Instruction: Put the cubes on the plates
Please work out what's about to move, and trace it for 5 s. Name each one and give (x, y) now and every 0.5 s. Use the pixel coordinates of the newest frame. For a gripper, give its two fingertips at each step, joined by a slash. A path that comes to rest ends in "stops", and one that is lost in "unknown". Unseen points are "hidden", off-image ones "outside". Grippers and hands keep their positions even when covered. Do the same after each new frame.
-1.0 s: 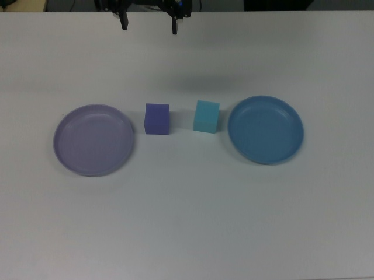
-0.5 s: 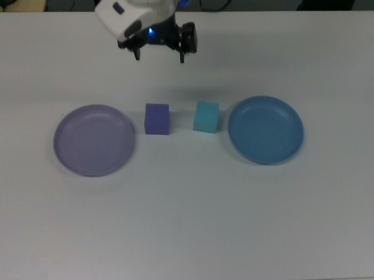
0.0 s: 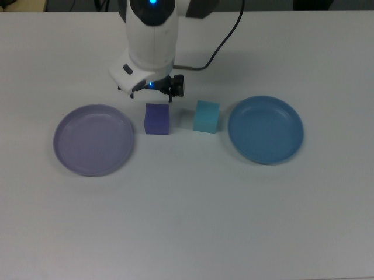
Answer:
purple cube: (157, 119) (151, 123) (152, 126) (106, 132) (97, 139) (99, 141) stops
teal cube: (206, 117) (206, 117) (206, 117) (206, 117) (206, 117) (206, 117) (205, 117) (201, 117) (204, 116) (244, 114) (259, 122)
gripper: (134, 96)/(169, 100) (137, 116)/(166, 120) (142, 120)/(164, 124) (100, 123)/(121, 130) (87, 124)/(114, 134) (118, 110)/(152, 122) (188, 98)/(222, 102) (181, 113)/(213, 117) (187, 115)/(208, 118) (236, 106)/(258, 107) (245, 125)/(269, 127)

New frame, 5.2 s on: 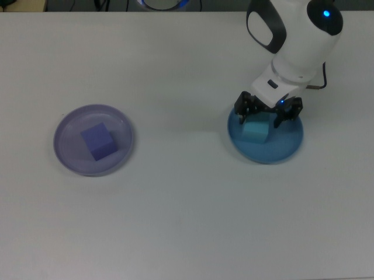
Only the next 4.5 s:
gripper: (243, 123)/(274, 126) (208, 76)/(246, 84) (143, 21)/(187, 25) (145, 33)/(188, 37) (133, 33)/(177, 38) (133, 32)/(177, 37) (133, 32)/(177, 37) (133, 33)/(177, 38) (134, 37)/(178, 42) (135, 38)/(178, 42)

